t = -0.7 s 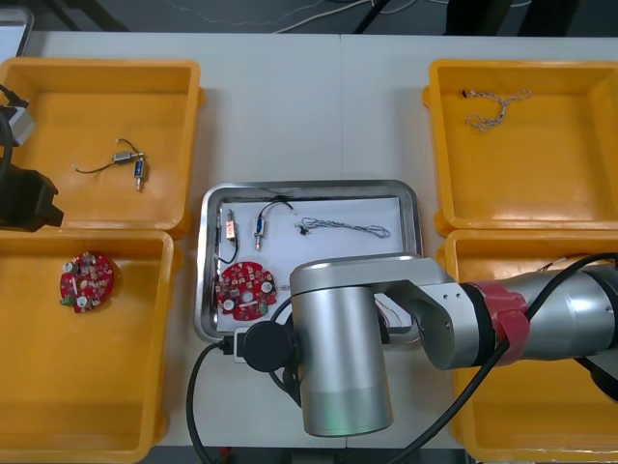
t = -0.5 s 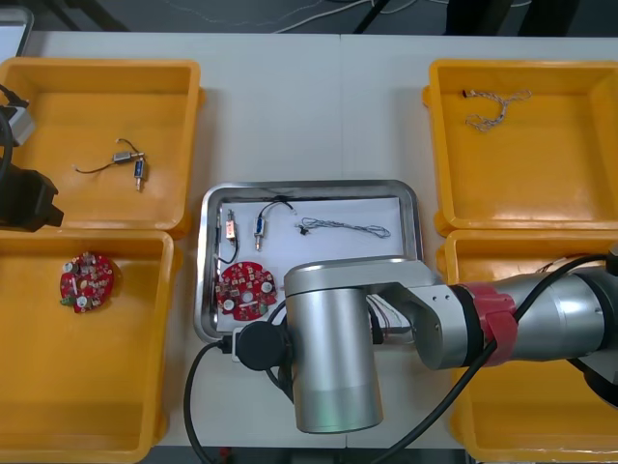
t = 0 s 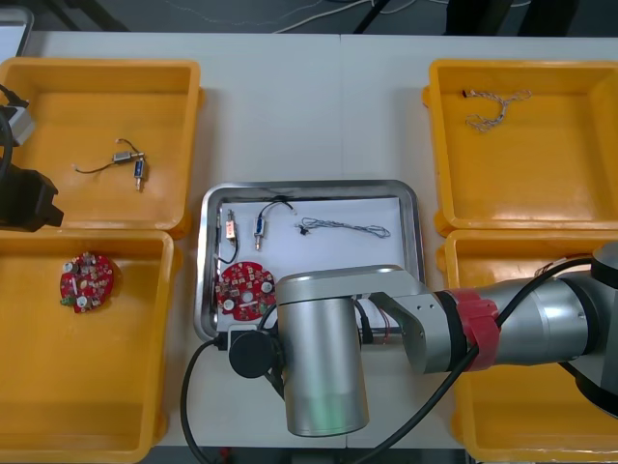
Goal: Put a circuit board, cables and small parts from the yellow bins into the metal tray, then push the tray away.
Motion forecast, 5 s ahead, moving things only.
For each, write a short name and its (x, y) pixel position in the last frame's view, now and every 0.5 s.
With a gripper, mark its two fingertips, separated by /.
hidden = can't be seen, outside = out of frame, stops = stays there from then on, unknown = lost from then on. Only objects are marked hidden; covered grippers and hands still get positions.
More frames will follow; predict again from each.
metal tray with parts: (309, 262) (309, 261) (310, 254) (312, 229) (314, 194) (313, 164) (310, 140) (314, 118) (313, 111) stops
right gripper: (305, 347)/(317, 347) (305, 346)/(317, 346) (307, 339)/(319, 339) (311, 312)/(323, 312) (310, 272)/(322, 272) (308, 236)/(319, 236) (311, 210)/(322, 210) (317, 187)/(329, 187) (315, 178)/(326, 178) (320, 186)/(332, 187) (328, 196)/(340, 198)

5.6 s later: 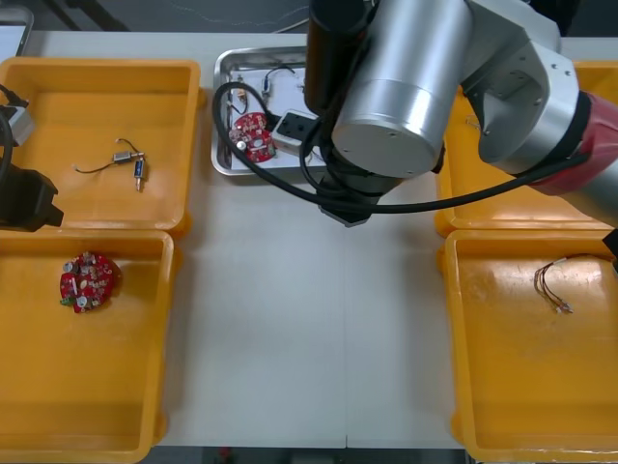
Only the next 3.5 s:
right gripper: (338, 209)/(350, 212) (415, 229)/(425, 227) (492, 249)/(500, 242) (557, 265)/(563, 255) (568, 280)/(574, 271) (578, 284)/(584, 275) stops

